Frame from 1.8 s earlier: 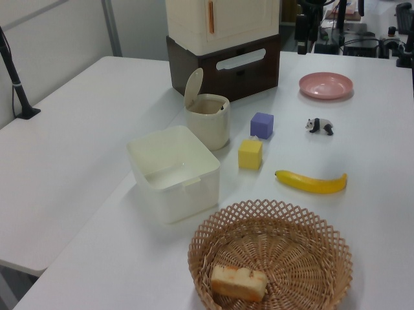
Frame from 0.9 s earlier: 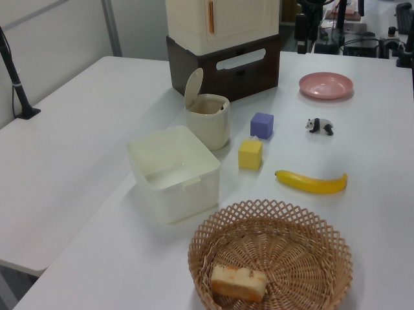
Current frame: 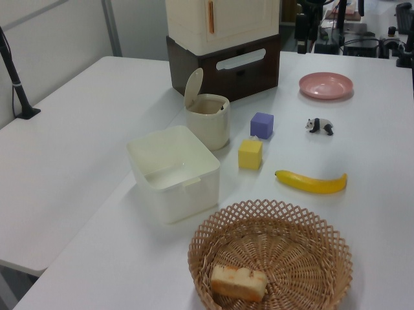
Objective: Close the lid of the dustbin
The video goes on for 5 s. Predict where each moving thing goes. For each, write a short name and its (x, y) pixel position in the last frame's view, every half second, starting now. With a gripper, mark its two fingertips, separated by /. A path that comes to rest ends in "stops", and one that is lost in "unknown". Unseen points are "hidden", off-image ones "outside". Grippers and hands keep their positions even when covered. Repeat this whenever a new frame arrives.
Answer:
gripper: (313, 41)/(303, 53) (313, 41)/(303, 53) (313, 41)/(303, 54) (310, 46)/(305, 55) (307, 52)/(307, 52) (307, 53)/(307, 53) (283, 53)/(283, 53) (250, 56)/(250, 56) (218, 58)/(218, 59) (192, 57)/(192, 58) (184, 62)/(183, 62)

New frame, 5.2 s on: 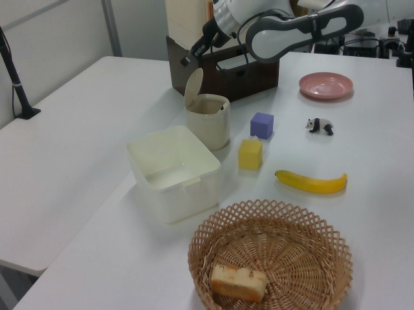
cream dustbin lid: (193, 88) (198, 91) (204, 100) (207, 104) stops
gripper: (184, 63)/(184, 63) (197, 81)/(197, 81) (210, 95)/(210, 96) (212, 106)/(212, 106) (215, 104)/(215, 104) (225, 82)/(225, 82) (252, 71)/(252, 71) (285, 60)/(284, 63) (302, 55)/(297, 67) (315, 47)/(309, 61) (318, 48)/(312, 61)

